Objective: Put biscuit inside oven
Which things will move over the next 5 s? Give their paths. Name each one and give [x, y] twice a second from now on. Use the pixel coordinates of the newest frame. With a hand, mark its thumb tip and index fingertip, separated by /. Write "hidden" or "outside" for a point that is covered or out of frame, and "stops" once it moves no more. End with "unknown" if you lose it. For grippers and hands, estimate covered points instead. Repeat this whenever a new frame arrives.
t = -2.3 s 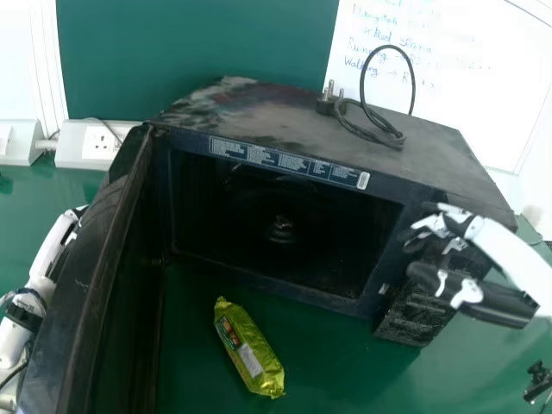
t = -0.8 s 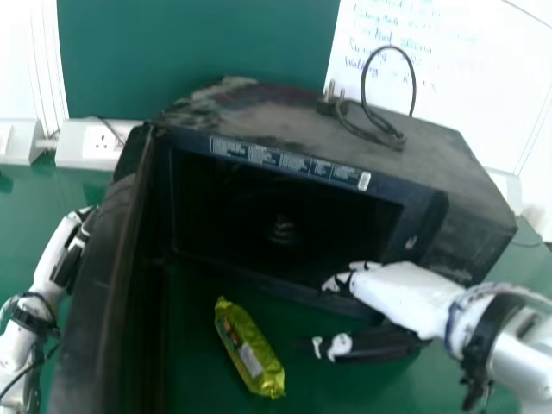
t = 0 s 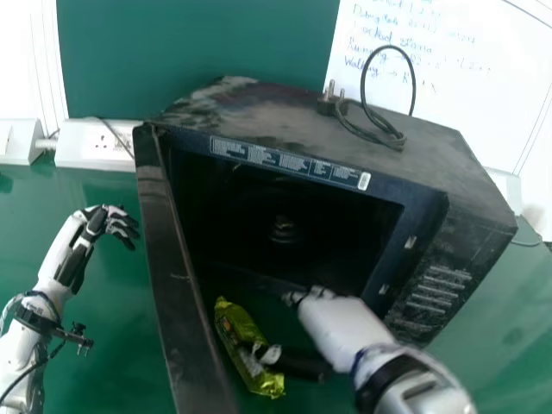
yellow-green biscuit packet: [249, 348] [249, 348] [249, 348] [249, 348] [253, 347] [262, 342] [267, 343] [269, 350] [298, 296] [290, 275] [281, 253]
left robot hand: [102, 210]/[133, 248] [91, 204]/[122, 241] [72, 205]/[101, 239] [74, 205]/[103, 236] [70, 204]/[98, 238] [61, 204]/[89, 240] stops
right robot hand: [241, 347]/[282, 300] [230, 365]/[263, 311] [228, 368]/[265, 316] [232, 361]/[269, 322] [234, 350]/[272, 320] [239, 338]/[272, 317] [244, 336]/[273, 319] [245, 342]/[274, 324] [278, 285]/[308, 267] [271, 264]/[300, 248] [264, 242]/[291, 229]

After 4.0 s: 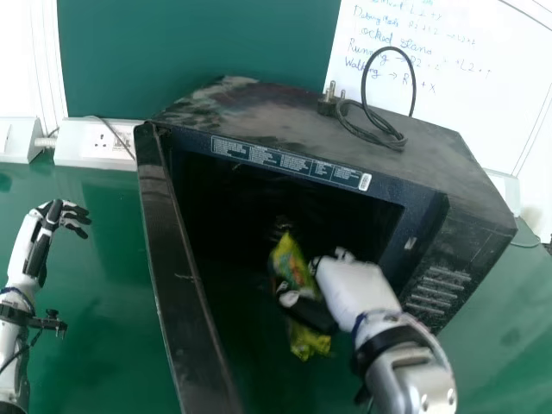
yellow-green biscuit packet: [298, 296] [290, 275] [281, 253] [275, 232] [278, 215] [283, 209] [264, 213] [258, 218] stops
right robot hand: [278, 285]/[308, 267] [271, 264]/[300, 248] [264, 242]/[291, 229] [259, 222]/[285, 210] [264, 205]/[288, 194] [269, 201]/[292, 190] [266, 200]/[295, 182] [265, 219]/[296, 193] [263, 249]/[292, 213] [286, 270]/[316, 224] [332, 267]/[357, 222]

